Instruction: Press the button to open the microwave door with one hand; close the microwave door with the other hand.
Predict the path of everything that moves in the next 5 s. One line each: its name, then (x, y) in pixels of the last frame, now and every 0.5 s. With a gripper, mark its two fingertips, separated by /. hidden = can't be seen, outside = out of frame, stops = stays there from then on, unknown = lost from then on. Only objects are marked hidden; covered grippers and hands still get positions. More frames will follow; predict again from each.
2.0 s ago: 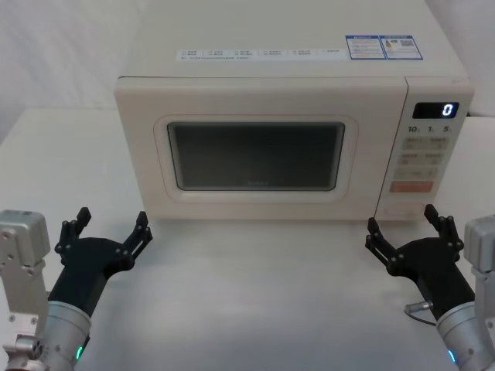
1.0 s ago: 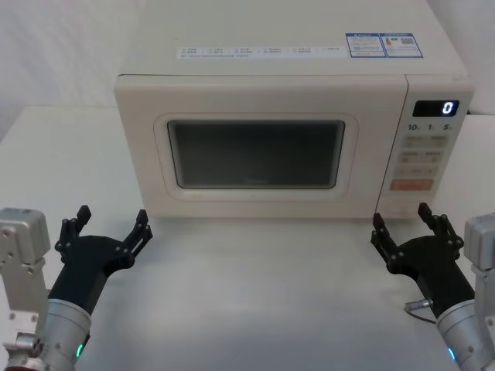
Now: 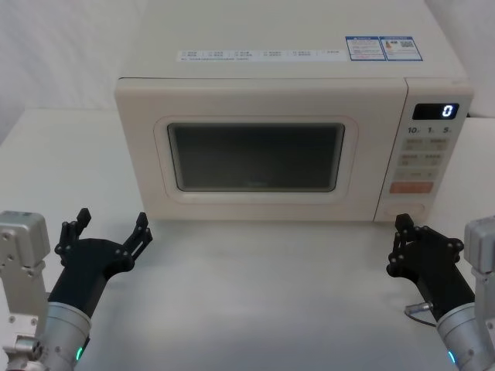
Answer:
right gripper: (399, 216)/(406, 216) (399, 216)/(406, 216) (399, 216)/(406, 216) (390, 218)/(397, 218) (391, 216)/(398, 216) (394, 213)/(401, 213) (398, 209)/(405, 209) (398, 210)/(405, 210) (398, 211)/(405, 211) (399, 210)/(406, 210) (401, 206)/(408, 206)

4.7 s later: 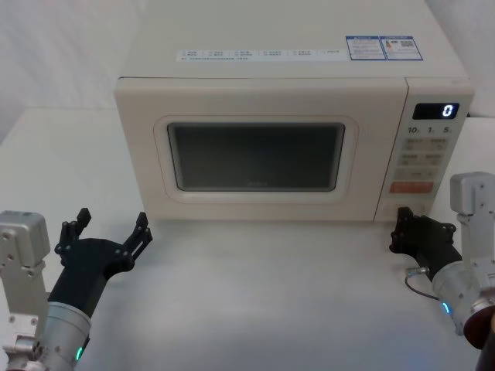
cream microwave door with window: (261, 145) (261, 145) (258, 145) (254, 188) (206, 223) (160, 228) (152, 227) stops
right gripper: (401, 209)/(408, 209) (401, 205)/(408, 205) (397, 202)/(405, 202) (391, 200)/(399, 200) (391, 202)/(399, 201) (394, 204)/(402, 204) (396, 205)/(403, 205) (397, 207)/(404, 207) (398, 209)/(405, 209) (418, 210)/(425, 210) (438, 199)/(445, 198)

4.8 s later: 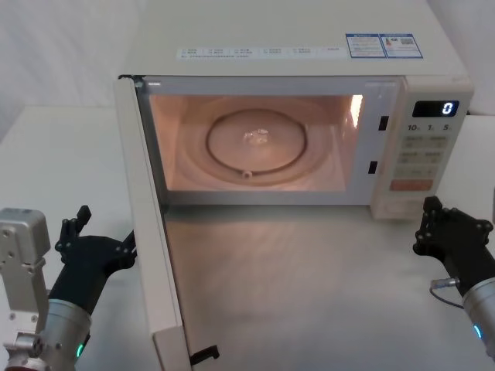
left gripper: (85, 208)/(142, 212) (85, 208)/(142, 212) (85, 209)/(142, 214) (85, 210)/(142, 215) (85, 210)/(142, 215) (85, 210)/(142, 215) (85, 210)/(142, 215) (91, 210)/(136, 214) (103, 211)/(124, 213) (108, 213)/(116, 213) (85, 197)/(92, 197)
right gripper: (428, 199)/(435, 198) (453, 199)/(461, 199) (450, 201)/(468, 199) (442, 202)/(477, 198) (431, 203)/(486, 197) (428, 204)/(490, 197) stops

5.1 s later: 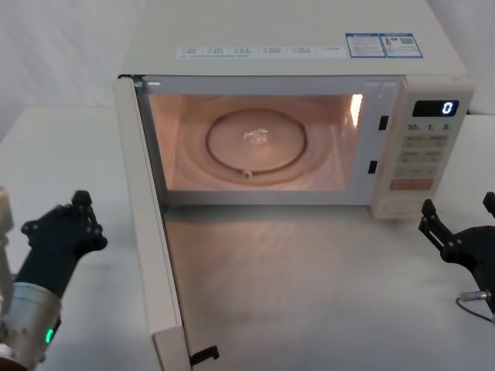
cream microwave door with window: (152, 227) (152, 227) (183, 230) (220, 222) (251, 205) (255, 193) (260, 182) (262, 169) (262, 157) (262, 150) (261, 147)
left gripper: (79, 193)/(86, 193) (36, 158)/(44, 158) (104, 169)/(111, 175) (169, 171)/(176, 179) (223, 161)/(229, 169) (263, 157)/(269, 165) (303, 152)/(309, 161) (317, 140)/(322, 147) (311, 123)/(317, 129) (301, 109)/(307, 114) (298, 106)/(304, 111)

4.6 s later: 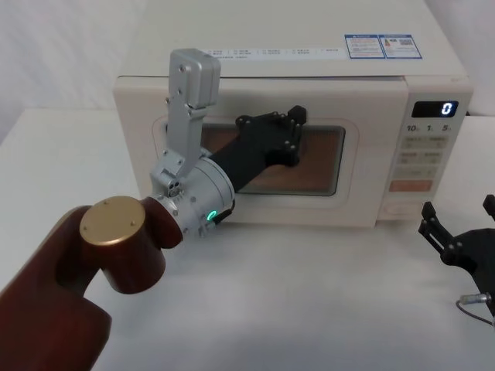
left gripper: (299, 107)/(305, 111) (298, 106)/(304, 110) (297, 105)/(304, 109) (317, 124)/(324, 130) (335, 166)/(341, 173) (282, 179)/(288, 185) (206, 190)/(213, 193) (160, 198)/(167, 200) (133, 206)/(140, 207) (107, 213)/(113, 214) (90, 215)/(108, 216)

